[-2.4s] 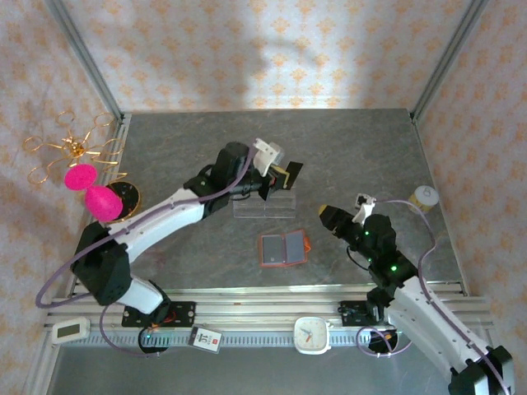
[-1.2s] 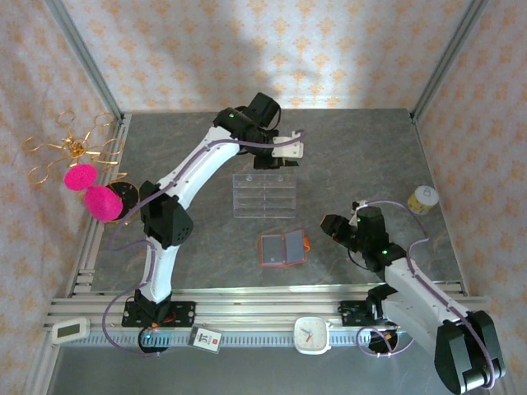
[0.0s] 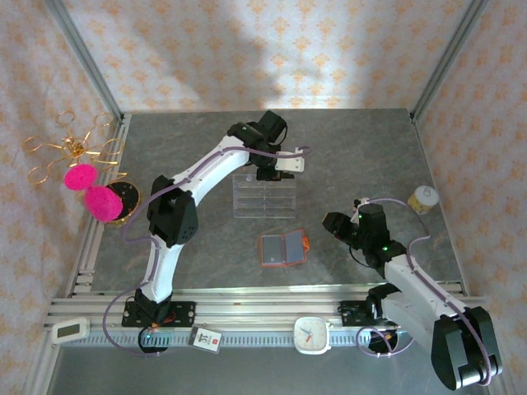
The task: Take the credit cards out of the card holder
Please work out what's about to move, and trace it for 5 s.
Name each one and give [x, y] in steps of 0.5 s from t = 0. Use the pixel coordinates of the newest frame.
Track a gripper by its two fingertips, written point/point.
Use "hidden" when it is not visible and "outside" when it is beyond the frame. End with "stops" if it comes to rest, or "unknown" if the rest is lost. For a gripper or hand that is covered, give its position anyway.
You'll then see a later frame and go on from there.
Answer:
robot's left gripper: [280, 174]/[280, 174] [278, 176]/[278, 176] [278, 166]/[279, 174] [287, 148]/[290, 156] [267, 188]/[275, 196] [240, 218]/[248, 221] [240, 232]/[245, 233] [258, 248]/[258, 248] [267, 247]/[267, 247] [291, 250]/[291, 250] [292, 251]/[292, 251]
robot's right gripper: [325, 219]/[334, 224] [326, 219]/[334, 224] [325, 217]/[333, 223] [323, 216]/[332, 221] [286, 232]/[297, 231] [268, 248]/[280, 243] [273, 246]/[276, 245] [272, 244]/[272, 244] [270, 239]/[281, 237] [294, 236]/[298, 237] [298, 249]/[298, 249]

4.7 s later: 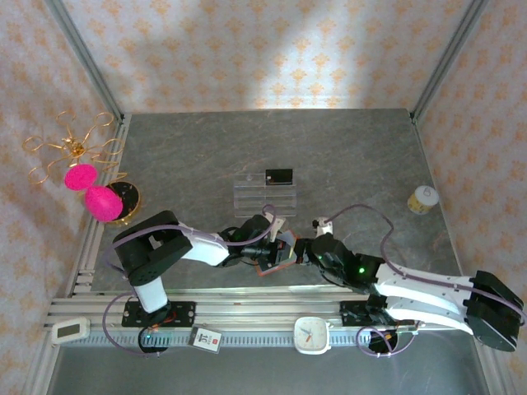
black credit card: [266, 256] [266, 256] [266, 254] [268, 248] [268, 248] [268, 248] [269, 248] [274, 249] [277, 249] [277, 249] [282, 248]
robot's left gripper: [292, 251]/[292, 251] [292, 247]/[292, 247] [258, 263]/[258, 263] [259, 251]/[259, 251] [260, 245]/[260, 245] [264, 245]/[264, 245] [265, 247]/[265, 247] [263, 248]/[263, 248] [275, 243]/[275, 243] [269, 248]/[269, 248] [270, 248]/[270, 248]
robot's right gripper: [296, 241]/[296, 241] [298, 248]/[298, 248] [298, 251]/[298, 251] [284, 240]/[288, 240] [268, 233]/[272, 233] [276, 240]/[279, 241] [276, 241]/[278, 241] [284, 242]/[284, 242] stops

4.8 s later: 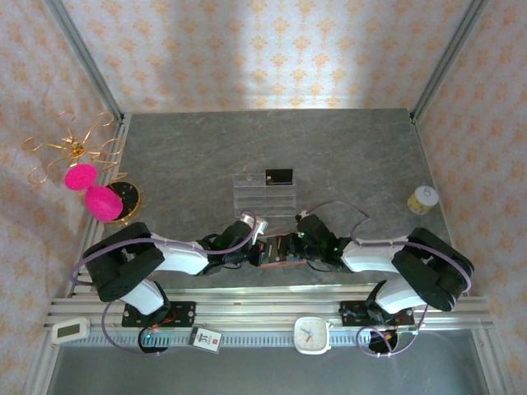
black credit card: [278, 249] [289, 246] [284, 223] [275, 213] [278, 197] [282, 181] [284, 173] [285, 170] [281, 174] stops
robot's left gripper: [270, 248]/[270, 248] [270, 248]/[270, 248] [267, 222]/[271, 224] [262, 217]/[265, 220] [264, 216]/[265, 218] [266, 192]/[266, 192] [276, 170]/[276, 170] [279, 168]/[279, 168] [275, 171]/[275, 171] stops
robot's right gripper: [281, 244]/[282, 244] [292, 241]/[292, 241] [290, 218]/[290, 218] [282, 207]/[282, 207] [275, 205]/[275, 205] [301, 198]/[303, 198] [320, 206]/[323, 206] [327, 206]/[329, 207] [324, 206]/[326, 207] stops

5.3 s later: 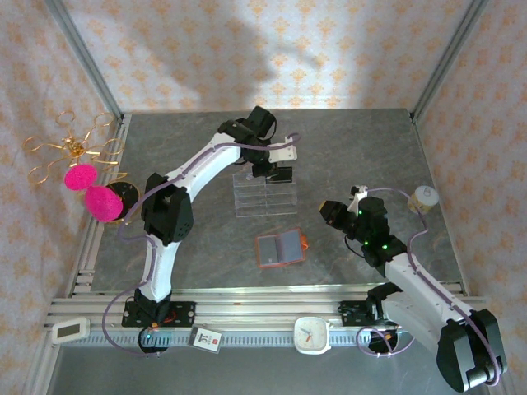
orange card holder: [281, 249] [281, 249] [281, 249] [279, 249] [275, 249] [270, 249] [270, 249] [271, 249] [270, 249] stops
black credit card: [268, 250] [268, 250] [268, 250] [267, 250] [263, 251] [259, 251] stops
robot's left gripper: [274, 167]/[275, 171] [278, 148]/[280, 153] [255, 196]/[260, 199] [236, 216]/[240, 216] [248, 233]/[248, 233] [264, 241]/[264, 241] [283, 242]/[283, 242] [283, 242]/[283, 242] [260, 251]/[260, 251] [256, 245]/[256, 245] [252, 249]/[252, 249]
robot's right gripper: [322, 205]/[324, 206] [313, 208]/[318, 210] [268, 236]/[278, 233] [261, 251]/[271, 246] [268, 247]/[268, 247] [265, 241]/[270, 240] [288, 237]/[288, 237] [287, 250]/[287, 250] [289, 250]/[289, 250] [287, 247]/[287, 247] [265, 234]/[268, 234]

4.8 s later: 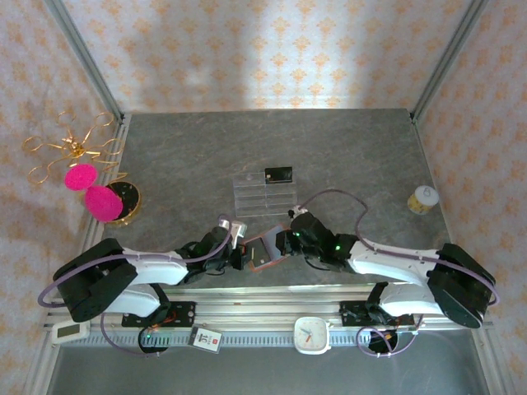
orange card holder: [266, 249] [267, 247] [267, 247] [268, 248] [269, 248] [269, 249] [270, 250] [272, 252] [274, 253] stops
black credit card: [259, 253] [255, 246] [256, 247] [257, 247] [258, 247] [260, 248] [262, 248] [268, 251] [267, 252] [270, 253] [274, 254]
robot's left gripper: [252, 251]/[252, 251] [251, 238]/[251, 238] [252, 243]/[252, 243] [254, 246]/[254, 246] [254, 246]/[254, 246] [255, 247]/[255, 247] [256, 247]/[256, 247] [256, 249]/[256, 249] [265, 246]/[265, 246] [266, 249]/[266, 249] [264, 251]/[264, 251]
robot's right gripper: [278, 238]/[279, 238] [264, 240]/[266, 240] [259, 236]/[262, 236] [263, 242]/[266, 243] [266, 243]/[267, 243] [267, 243]/[268, 243] [269, 244]/[269, 244] [277, 247]/[277, 247] [275, 249]/[275, 249] [276, 248]/[276, 248] [286, 253]/[286, 253]

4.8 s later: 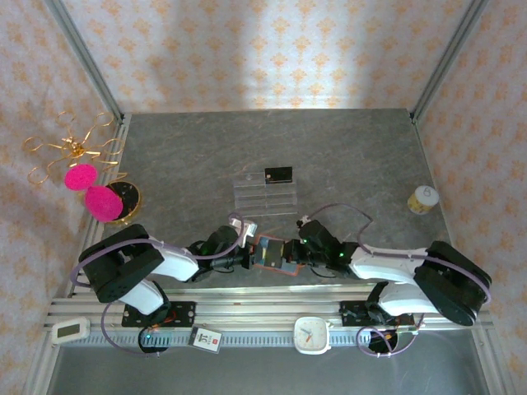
black credit card: [274, 253] [273, 254] [273, 255] [276, 256] [279, 254] [281, 244] [283, 234] [275, 221] [271, 215] [279, 193] [284, 168]
robot's left gripper: [265, 250]/[265, 250] [273, 247]/[273, 247] [272, 251]/[272, 251] [270, 251]/[270, 251] [274, 254]/[274, 254] [274, 253]/[274, 253] [270, 232]/[272, 233] [261, 220]/[264, 223] [263, 221]/[263, 222] [277, 192]/[277, 192] [275, 165]/[275, 165]
robot's right gripper: [284, 250]/[284, 250] [282, 251]/[282, 251] [282, 251]/[282, 251] [289, 252]/[289, 252] [287, 253]/[288, 253] [285, 251]/[285, 251] [291, 236]/[291, 236] [280, 217]/[280, 217] [275, 212]/[275, 212] [294, 204]/[299, 204] [316, 209]/[321, 210]

